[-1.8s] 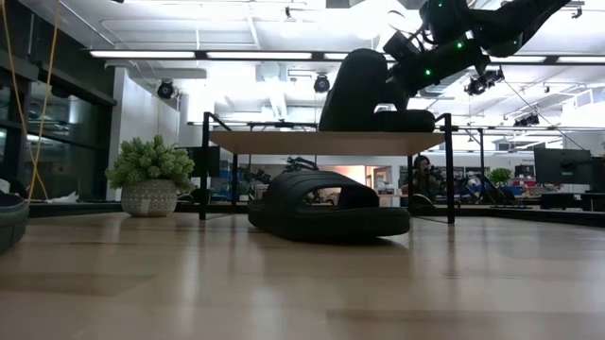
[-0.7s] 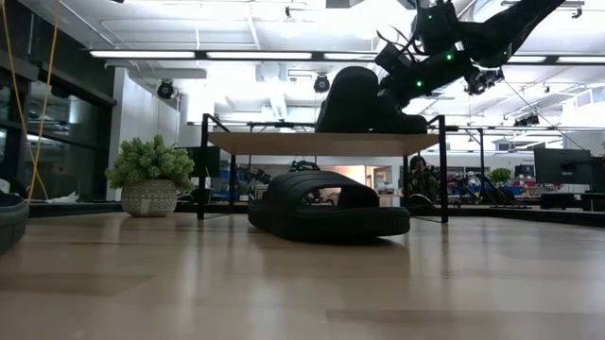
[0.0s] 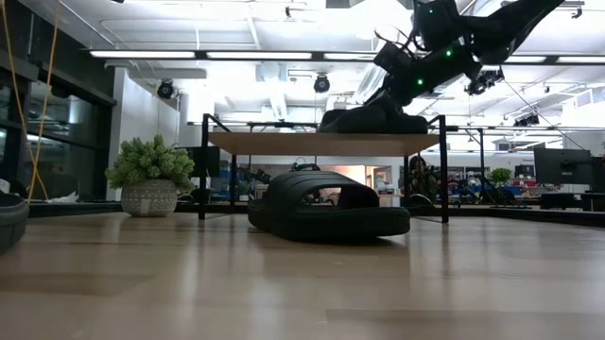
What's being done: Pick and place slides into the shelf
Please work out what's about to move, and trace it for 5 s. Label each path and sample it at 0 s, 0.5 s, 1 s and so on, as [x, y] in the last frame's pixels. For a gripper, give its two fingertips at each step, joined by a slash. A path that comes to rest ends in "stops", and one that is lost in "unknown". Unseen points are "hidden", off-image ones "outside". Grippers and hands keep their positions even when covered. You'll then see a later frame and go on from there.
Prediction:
robot's left gripper: outside outside outside outside outside outside outside outside outside outside [90, 59]/[33, 9]
robot's right gripper: [359, 115]/[363, 106] [370, 102]/[375, 95] [360, 66]/[365, 65] [357, 32]/[358, 37] [370, 23]/[365, 32] [377, 56]/[372, 57] [376, 102]/[372, 93] [343, 104]/[339, 92] [348, 123]/[349, 111] [345, 140]/[348, 127] [349, 137]/[352, 125]

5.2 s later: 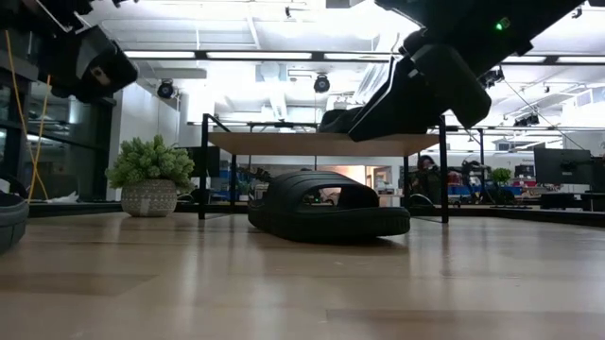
black slide sandal: [6, 216] [6, 216] [6, 216] [6, 216] [6, 216] [7, 211] [27, 113] [58, 41] [163, 8] [213, 7] [245, 12]
robot's left gripper: [72, 81]/[5, 27] outside outside outside outside outside outside outside outside outside outside
robot's right gripper: [350, 138]/[353, 127] [351, 139]/[353, 129] [339, 128]/[343, 121] [334, 105]/[336, 104] [334, 97]/[337, 98] [327, 82]/[331, 85] [326, 8]/[324, 19] outside outside outside outside

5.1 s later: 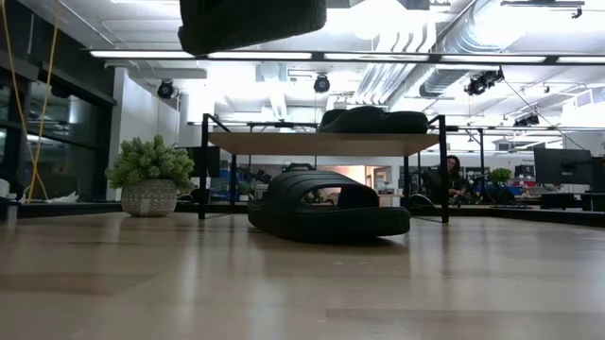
black slide sandal: [251, 13] [248, 13] [244, 26] [278, 43] [305, 44] [312, 56] [304, 75] [299, 97] [291, 113] [300, 116] [307, 118]
robot's left gripper: outside outside outside [250, 45]/[244, 36] [226, 50]/[225, 50] [201, 13]/[200, 7] [199, 12]/[198, 6] [199, 12]/[197, 7] stops
robot's right gripper: [280, 5]/outside [276, 13]/outside [279, 9]/[280, 8] [302, 39]/[302, 38] [335, 33]/[335, 33] [334, 49]/[334, 49] [321, 71]/[321, 71] [318, 88]/[318, 88] [311, 106]/[311, 106] [322, 112]/[322, 112] [326, 116]/[326, 116]

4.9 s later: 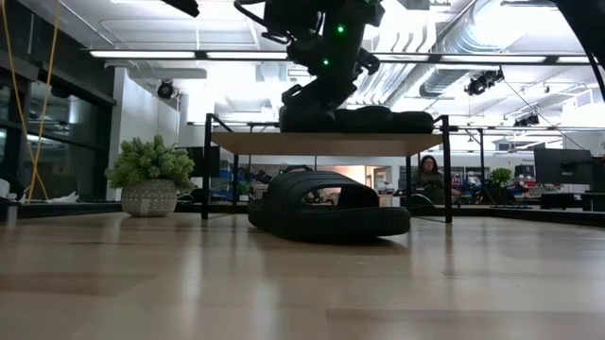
robot's right gripper: [326, 115]/[326, 115] [322, 124]/[324, 123] [326, 124]/[337, 114] [322, 123]/[334, 112] [316, 113]/[329, 104] [294, 100]/[306, 93] [279, 78]/[287, 73] [314, 67]/[316, 63] [335, 129]/[331, 108] [338, 165]/[336, 138] [334, 159]/[333, 132]

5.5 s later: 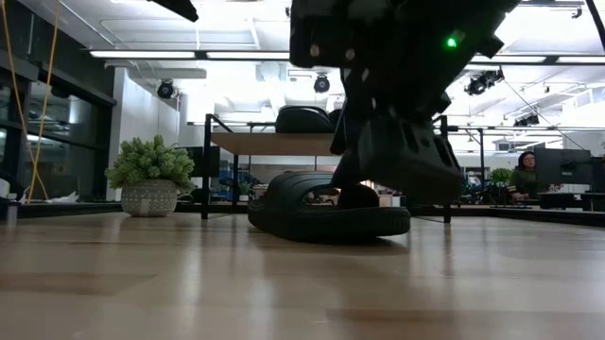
black slide sandal: [327, 209] [327, 207] [326, 205] [326, 198] [326, 190] [325, 173] [308, 119] [288, 74] [273, 45] [270, 44] [267, 48]
robot's left gripper: [195, 20]/[193, 15] [195, 20]/[193, 15] [195, 20]/[193, 15] [195, 20]/[193, 15] [195, 20]/[193, 15] [195, 20]/[193, 15] [196, 20]/[195, 17] [186, 6]/[186, 3] [179, 0]/outside stops
robot's right gripper: [335, 183]/[334, 153] [331, 191]/[331, 159] [330, 192]/[331, 162] [332, 187]/[332, 173] [334, 181]/[334, 181] [331, 141]/[331, 141] [330, 97]/[330, 97] [301, 32]/[301, 32] [286, 17]/[286, 17] [283, 20]/[283, 20] [282, 26]/[282, 26]

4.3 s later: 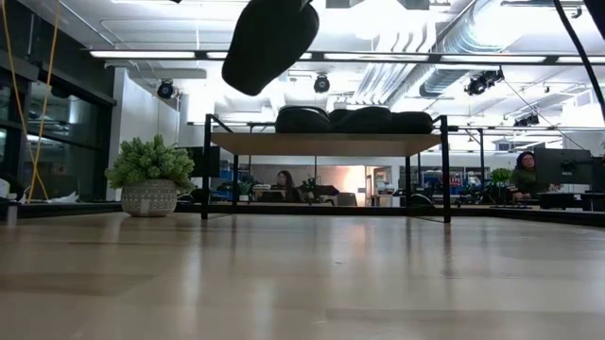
black slide sandal: [270, 43] [268, 45] [264, 51] [253, 47] [242, 44] [237, 41] [240, 40] stops
robot's left gripper: [179, 0]/outside [179, 0]/outside [191, 8]/[189, 7] outside outside outside outside outside/[221, 2] [232, 18]/[227, 28] [230, 24]/[230, 26] [230, 25]/[228, 28]
robot's right gripper: [285, 19]/[285, 19] [282, 23]/[282, 23] [278, 28]/[278, 28] [273, 38]/[273, 38] [264, 33]/[264, 33] [246, 11]/[246, 11] [248, 7]/[248, 7] [247, 8]/[247, 8] [248, 8]/[248, 8] [247, 7]/[247, 7] [251, 9]/[257, 5]

